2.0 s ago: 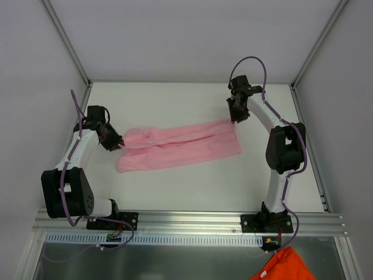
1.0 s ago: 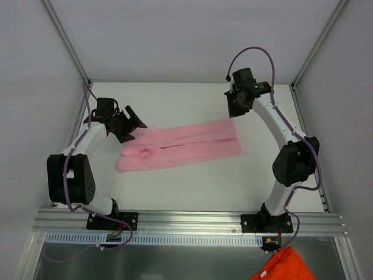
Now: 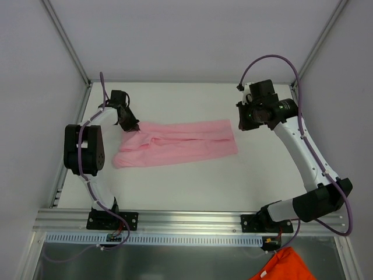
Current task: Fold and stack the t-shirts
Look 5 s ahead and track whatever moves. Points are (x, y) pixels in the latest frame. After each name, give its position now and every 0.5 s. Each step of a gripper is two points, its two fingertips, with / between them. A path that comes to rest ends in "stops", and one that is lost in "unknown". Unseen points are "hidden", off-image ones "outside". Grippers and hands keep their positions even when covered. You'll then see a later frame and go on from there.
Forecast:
robot's left gripper: (138, 129)/(138, 129) (130, 132)/(145, 123) (132, 118)/(147, 107) (145, 135)/(160, 124) (145, 146)/(160, 136) (144, 146)/(159, 135) (150, 145)/(164, 136) (148, 149)/(162, 141) (145, 152)/(159, 145) (145, 155)/(159, 149) (144, 151)/(159, 144)
robot's right gripper: (240, 127)/(240, 127) (241, 133)/(241, 133) (225, 138)/(225, 138) (208, 132)/(208, 132) (206, 141)/(206, 141) (208, 143)/(208, 143) (206, 134)/(206, 134) (206, 131)/(206, 131) (220, 124)/(220, 124) (228, 119)/(231, 118) (228, 128)/(232, 127)

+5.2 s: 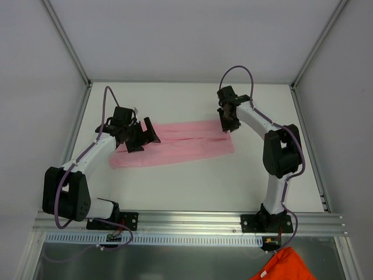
robot's left gripper: (144, 149)/(160, 141) (143, 144)/(160, 137) (142, 143)/(159, 135) (142, 143)/(159, 135) (141, 144)/(158, 136) (141, 145)/(158, 137) (142, 144)/(159, 137) (143, 145)/(159, 137) (152, 121)/(168, 113) (159, 116)/(173, 108) (162, 138)/(176, 130)
robot's right gripper: (227, 132)/(230, 131) (225, 135)/(228, 135) (224, 136)/(224, 136) (222, 118)/(222, 118) (225, 117)/(225, 117) (221, 117)/(221, 117) (228, 133)/(228, 133) (233, 127)/(233, 127) (237, 128)/(237, 128) (236, 126)/(236, 126) (225, 129)/(225, 129)

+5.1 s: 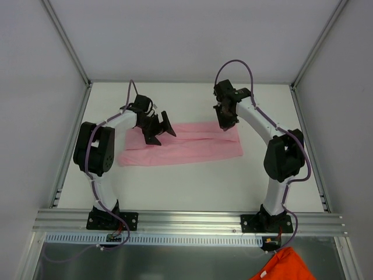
robot's left gripper: (161, 143)/(175, 135) (162, 135)/(176, 127) (169, 125)/(182, 117) (170, 141)/(182, 132) (168, 141)/(181, 132) (167, 113)/(181, 106) (160, 134)/(162, 133) (158, 142)/(159, 142) (158, 148)/(158, 148) (157, 147)/(158, 147) (159, 144)/(160, 144)
robot's right gripper: (225, 129)/(225, 129) (224, 131)/(224, 131) (229, 140)/(229, 140) (231, 132)/(231, 132) (227, 134)/(227, 134) (220, 148)/(220, 148) (211, 144)/(211, 144) (208, 130)/(208, 130) (211, 134)/(211, 134) (213, 141)/(213, 141) (214, 146)/(214, 146)

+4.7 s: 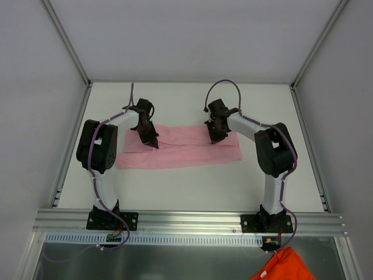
pink t-shirt: (178, 147) (183, 145) (186, 141) (186, 139) (184, 139) (181, 139) (179, 140) (180, 144) (178, 146) (175, 144) (174, 143)
robot's left gripper: (157, 147)/(158, 147) (163, 138)/(163, 138) (168, 131)/(168, 131) (165, 131)/(166, 130) (161, 130)/(162, 130) (164, 127)/(164, 126) (171, 123)/(171, 122) (175, 120)/(175, 120) (182, 123)/(182, 122) (176, 121)/(179, 119) (160, 109)/(172, 99)
robot's right gripper: (213, 143)/(213, 143) (214, 149)/(214, 149) (208, 158)/(208, 158) (216, 135)/(216, 135) (224, 145)/(224, 145) (218, 153)/(218, 153) (199, 163)/(199, 163) (194, 169)/(194, 169) (174, 176)/(174, 176) (178, 175)/(178, 175) (183, 163)/(183, 163)

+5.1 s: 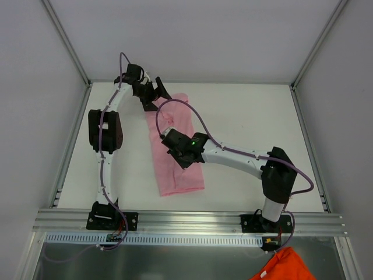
robot's left gripper: (160, 110)/(172, 100) (166, 132)/(180, 123) (171, 141)/(176, 138) (184, 141)/(184, 140) (188, 157)/(188, 157) (182, 166)/(183, 166) (180, 166)/(180, 166) (197, 103)/(197, 103) (168, 111)/(168, 111) (144, 114)/(144, 114) (142, 119)/(143, 118)
robot's right gripper: (185, 162)/(185, 162) (199, 166)/(199, 166) (199, 165)/(199, 165) (201, 164)/(201, 164) (207, 141)/(207, 141) (226, 112)/(226, 112) (227, 116)/(227, 116) (224, 130)/(224, 130) (235, 140)/(235, 140) (242, 152)/(242, 152) (250, 156)/(250, 156)

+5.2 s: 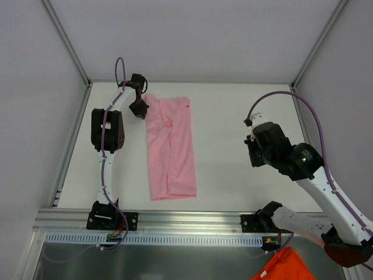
robot's left gripper: (143, 119)/(144, 118) (155, 115)/(155, 115) (168, 116)/(168, 116) (148, 107)/(150, 106) (160, 101)/(160, 100) (171, 115)/(171, 114) (158, 122)/(159, 122) (153, 122)/(154, 122) (140, 107)/(158, 97) (140, 162)/(149, 156) (147, 182)/(158, 173)
robot's right gripper: (251, 155)/(251, 155) (251, 155)/(251, 155) (250, 156)/(250, 156) (240, 168)/(240, 168) (221, 181)/(221, 181) (208, 170)/(208, 170) (220, 160)/(220, 160) (223, 161)/(223, 161) (209, 187)/(227, 176) (214, 190)/(215, 190) (199, 188)/(213, 184)

